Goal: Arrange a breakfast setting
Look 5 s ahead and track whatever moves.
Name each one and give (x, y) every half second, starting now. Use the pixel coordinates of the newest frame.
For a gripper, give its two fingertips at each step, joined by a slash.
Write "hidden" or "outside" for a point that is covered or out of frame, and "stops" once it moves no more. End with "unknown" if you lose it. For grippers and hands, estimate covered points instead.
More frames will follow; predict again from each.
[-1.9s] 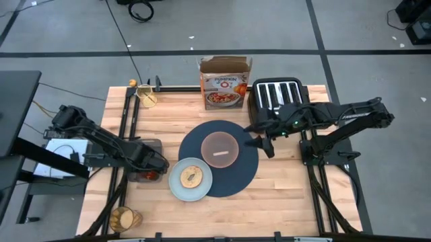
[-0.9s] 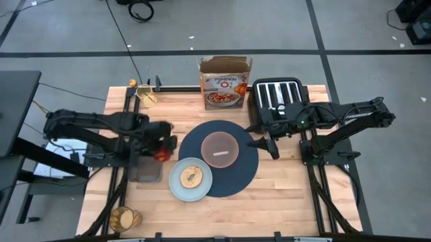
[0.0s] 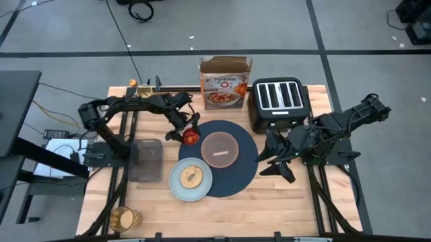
robot's right gripper: (259, 174)/(255, 162) (251, 162)/(251, 151) (251, 159)/(251, 149) (251, 159)/(251, 149) stops

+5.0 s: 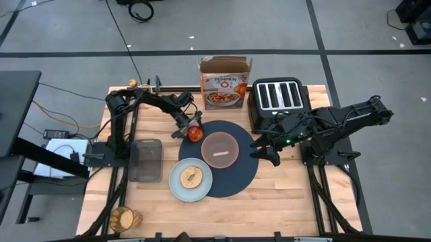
robot's left gripper: (193, 143)/(205, 132) (192, 143)/(204, 132) (191, 141)/(203, 130) (189, 139)/(201, 127) (187, 137)/(199, 124) (179, 141)/(192, 128) (201, 141)/(206, 136) (180, 106)/(168, 117) (154, 95)/(134, 112) (158, 96)/(139, 114) (157, 96)/(144, 118)
robot's right gripper: (249, 156)/(250, 147) (249, 156)/(250, 147) (249, 156)/(250, 147) (249, 156)/(250, 147) (251, 162)/(251, 152) (252, 164)/(250, 153) (252, 178)/(249, 165) (243, 178)/(239, 165) (231, 175)/(229, 163) (228, 179)/(225, 168) (221, 168)/(218, 156)

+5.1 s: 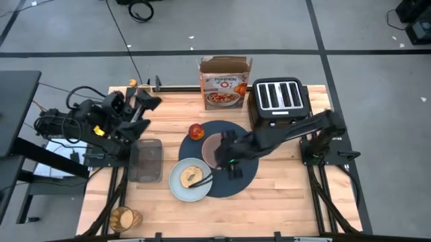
amber drinking glass: (125, 219) (125, 219) (125, 219) hidden hidden (125, 218) hidden hidden hidden (175, 145) (177, 143)
robot's left gripper: (161, 99)/(149, 121) (183, 109)/(184, 133) (175, 179)/(183, 196) (126, 219)/(145, 231) (125, 225)/(142, 239) (123, 226)/(136, 237) (130, 227)/(130, 228) (137, 214)/(137, 215) (176, 170)/(176, 170) (182, 155)/(182, 156) (187, 152)/(187, 152)
robot's right gripper: (221, 163)/(219, 150) (239, 129)/(243, 115) (253, 135)/(254, 120) (252, 135)/(252, 120) (250, 132)/(251, 116) (248, 130)/(249, 115) (250, 137)/(249, 122) (234, 158)/(232, 140) (225, 173)/(222, 152) (194, 162)/(198, 143) (183, 156)/(186, 136)

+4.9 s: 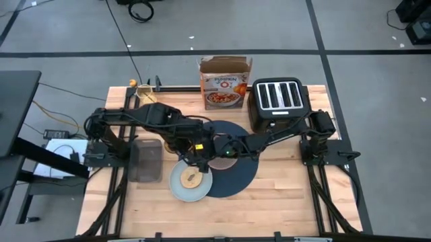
amber drinking glass: (176, 143) (181, 144) (180, 144) hidden hidden (238, 134) (242, 137) (246, 139) (248, 142) stops
robot's left gripper: (186, 152)/(186, 152) (192, 153)/(192, 153) (190, 154)/(190, 154) (190, 152)/(192, 154) (173, 130)/(179, 138) (164, 117)/(169, 127) (185, 124)/(193, 132) (215, 149)/(222, 157) (224, 140)/(228, 148) (233, 140)/(234, 149) (240, 139)/(241, 152)
robot's right gripper: (185, 156)/(189, 136) (184, 160)/(186, 140) (184, 159)/(187, 141) (184, 159)/(186, 142) (194, 152)/(196, 135) (230, 148)/(234, 133) (243, 148)/(247, 134) (240, 148)/(245, 134) (240, 154)/(243, 140) (244, 157)/(245, 142) (244, 153)/(244, 139)

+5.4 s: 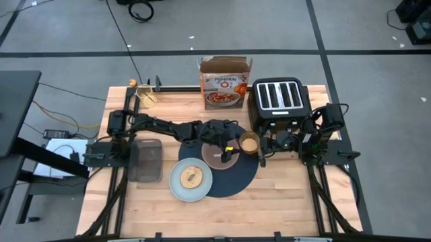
robot's left gripper: (242, 140)/(243, 153) (242, 138)/(244, 151) (243, 137)/(244, 151) (244, 137)/(245, 150) (244, 137)/(245, 151) (242, 141)/(244, 155) (242, 142)/(243, 155) (241, 140)/(242, 154) (237, 141)/(239, 154) (236, 137)/(238, 151) (239, 128)/(243, 141)

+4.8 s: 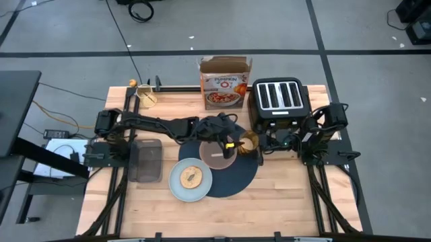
robot's left gripper: (240, 129)/(244, 142) (236, 130)/(240, 143) (242, 128)/(246, 141) (242, 129)/(246, 142) (242, 130)/(245, 143) (240, 130)/(244, 144) (240, 131)/(244, 144) (239, 131)/(243, 145) (238, 135)/(241, 149) (222, 154)/(226, 168) (198, 157)/(201, 172)
robot's right gripper: (240, 153)/(241, 136) (239, 153)/(240, 136) (238, 153)/(239, 137) (236, 151)/(237, 135) (236, 153)/(236, 137) (241, 156)/(240, 140) (247, 156)/(246, 141) (251, 161)/(250, 146) (265, 170)/(265, 157) (269, 166)/(267, 151) (248, 157)/(246, 145)

